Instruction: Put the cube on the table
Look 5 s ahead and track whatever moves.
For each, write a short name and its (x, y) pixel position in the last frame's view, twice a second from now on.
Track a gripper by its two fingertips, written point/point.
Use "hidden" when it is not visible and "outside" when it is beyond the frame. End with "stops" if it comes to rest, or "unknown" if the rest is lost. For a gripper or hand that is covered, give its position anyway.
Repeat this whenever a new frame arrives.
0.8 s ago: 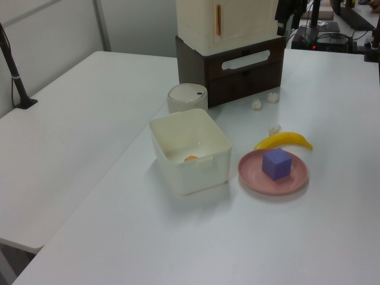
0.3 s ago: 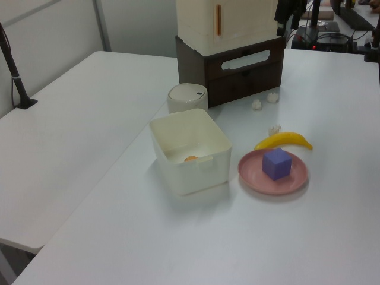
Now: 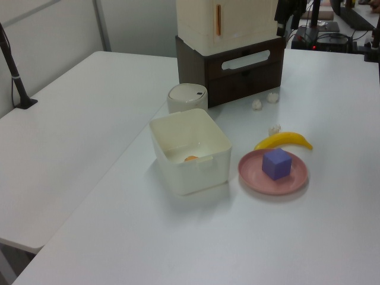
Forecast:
purple cube: (277, 164) (277, 164) (277, 164) (277, 164) (277, 164) (277, 164) (276, 164) (275, 163) (273, 162) (265, 144) (259, 118)
gripper: (294, 30)/(281, 36) (294, 30)/(281, 36) (291, 37)/(279, 46) (288, 75)/(282, 89) (294, 105)/(294, 122) (297, 136)/(303, 156) (285, 148)/(293, 169) (279, 152)/(287, 172) (279, 157)/(283, 170) (272, 147)/(273, 159) (267, 120)/(264, 130)

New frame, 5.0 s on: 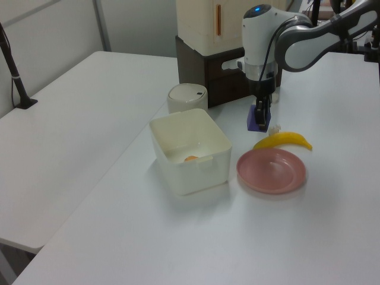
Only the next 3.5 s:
purple cube: (259, 118) (259, 110) (260, 114) (258, 115) stops
gripper: (267, 120)/(264, 130) (269, 113)/(262, 121) (269, 117)/(261, 124) (272, 111)/(257, 123) (274, 88)/(257, 98) (292, 30)/(271, 36) (303, 10)/(282, 14) (297, 16)/(278, 21)

